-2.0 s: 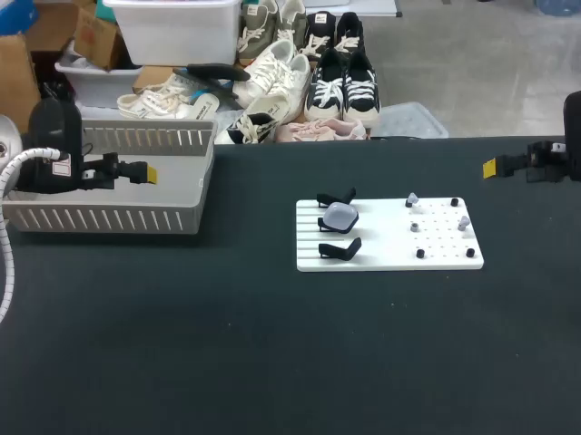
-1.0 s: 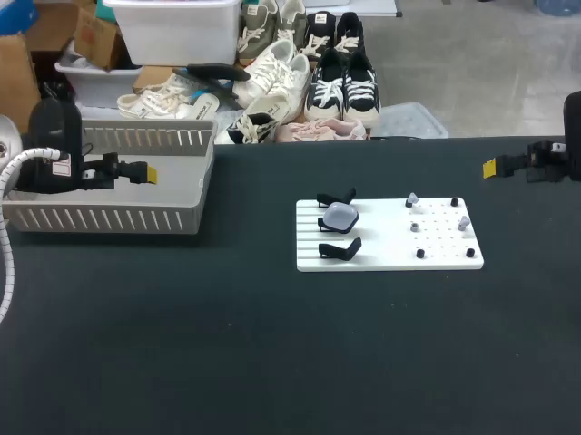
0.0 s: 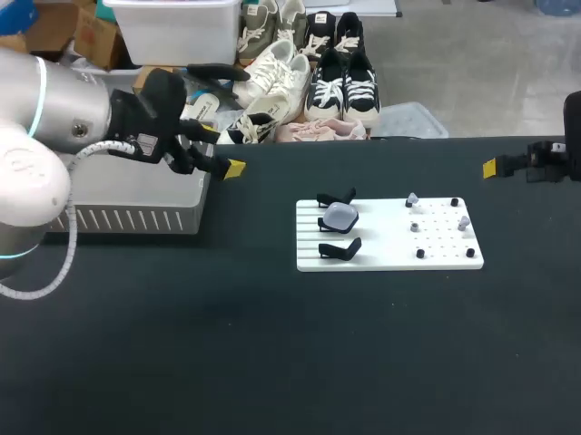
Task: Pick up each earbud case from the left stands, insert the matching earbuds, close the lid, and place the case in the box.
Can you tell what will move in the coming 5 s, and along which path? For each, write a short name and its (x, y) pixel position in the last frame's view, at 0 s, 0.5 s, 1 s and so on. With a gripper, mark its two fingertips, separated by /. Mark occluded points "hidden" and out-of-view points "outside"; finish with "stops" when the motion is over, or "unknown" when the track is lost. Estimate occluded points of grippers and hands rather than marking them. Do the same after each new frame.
lavender earbud case: (340, 216) (340, 216) (340, 216) (340, 216) (340, 216) (340, 216) (340, 216) (340, 216) (340, 216) (340, 210) (338, 195)
robot's left gripper: (215, 139)/(238, 168) (262, 152)/(274, 185) (286, 169)/(294, 204) (304, 189)/(308, 224) (318, 202)/(319, 226) (327, 201)/(328, 227) (331, 204)/(331, 228) (334, 206)/(334, 226) (336, 210)/(336, 226) (338, 213)/(339, 223) (336, 195)/(335, 205)

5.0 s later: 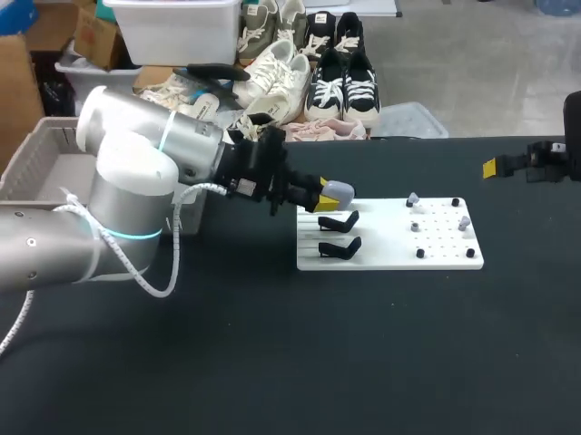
lavender earbud case: (338, 195) (340, 198) (348, 208) (347, 208) (354, 208) (369, 209) stops
robot's left gripper: (336, 195)/(335, 205) (340, 196)/(338, 208) (348, 204)/(348, 217) (346, 204)/(347, 218) (354, 206)/(354, 219) (369, 206)/(368, 219) stops
robot's right gripper: (487, 172)/(527, 175) (487, 172)/(527, 175) (487, 172)/(527, 175) (487, 172)/(527, 175) (486, 176)/(525, 179) (475, 198)/(512, 189) (438, 215)/(473, 197) (420, 223)/(455, 203) (401, 223)/(438, 204) (378, 222)/(415, 203) (374, 222)/(411, 203)

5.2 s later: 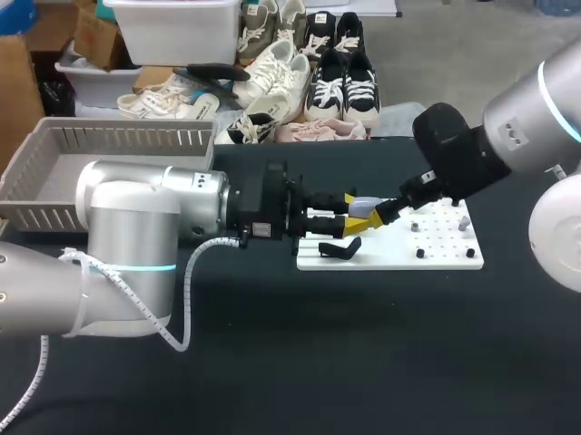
robot's right gripper: (375, 221)/(411, 203) (373, 215)/(411, 198) (372, 198)/(409, 180) (411, 175)/(451, 154) (464, 213)/(509, 185) (454, 225)/(494, 201) (458, 223)/(484, 209) (458, 228)/(479, 216) (459, 230)/(477, 221) (461, 228)/(474, 221) (464, 227)/(471, 223)

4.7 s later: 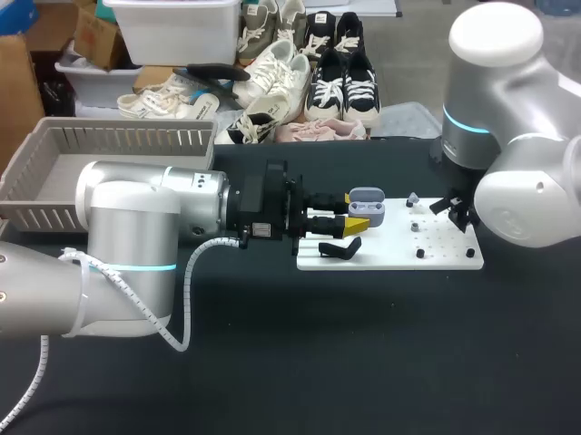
lavender earbud: hidden hidden hidden hidden hidden (464, 211) (464, 212) (465, 211) (437, 193) (407, 184) (388, 188)
robot's right gripper: (464, 226)/(471, 222) (464, 225)/(471, 221) (467, 215)/(474, 210) (461, 218)/(469, 214) (463, 220)/(472, 216) (460, 214)/(470, 213) (459, 216)/(469, 217) (460, 214)/(470, 216) (445, 187)/(456, 190) (395, 190)/(406, 192) (382, 187)/(393, 188)

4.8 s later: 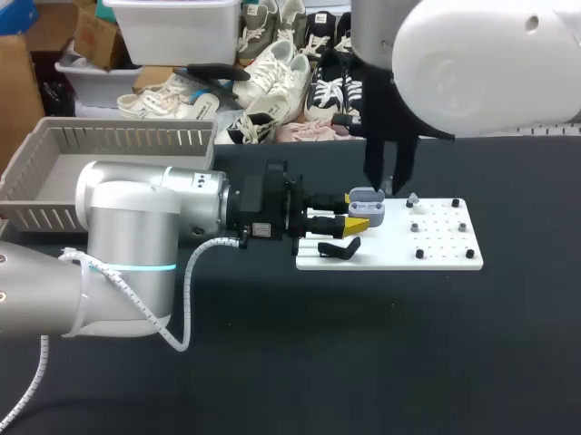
lavender earbud: (387, 187) (390, 190) (394, 194) (385, 195) (377, 196) (376, 199) (376, 201) (376, 204) stops
robot's right gripper: (383, 188)/(394, 190) (384, 188)/(395, 190) (391, 197)/(402, 199) (377, 198)/(388, 200) (373, 198)/(384, 199) (374, 200)/(384, 202) (373, 203)/(383, 204) (371, 207)/(381, 208) (366, 189)/(389, 194) (413, 163)/(444, 172) (411, 179)/(440, 189)

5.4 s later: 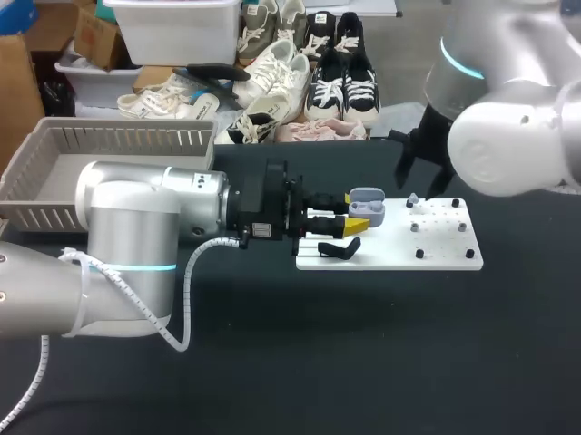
lavender earbud: (412, 198) (412, 198) (412, 198) (412, 198) (412, 198) (412, 198) (412, 197) (415, 190) (427, 181) (417, 181) (403, 182)
robot's right gripper: (404, 188)/(427, 196) (406, 188)/(427, 197) (409, 196)/(431, 206) (408, 198)/(427, 207) (406, 199)/(423, 206) (408, 199)/(422, 205) (410, 201)/(417, 204) (411, 189)/(419, 192) (425, 181)/(434, 183) (416, 169)/(426, 170) (384, 186)/(395, 186)

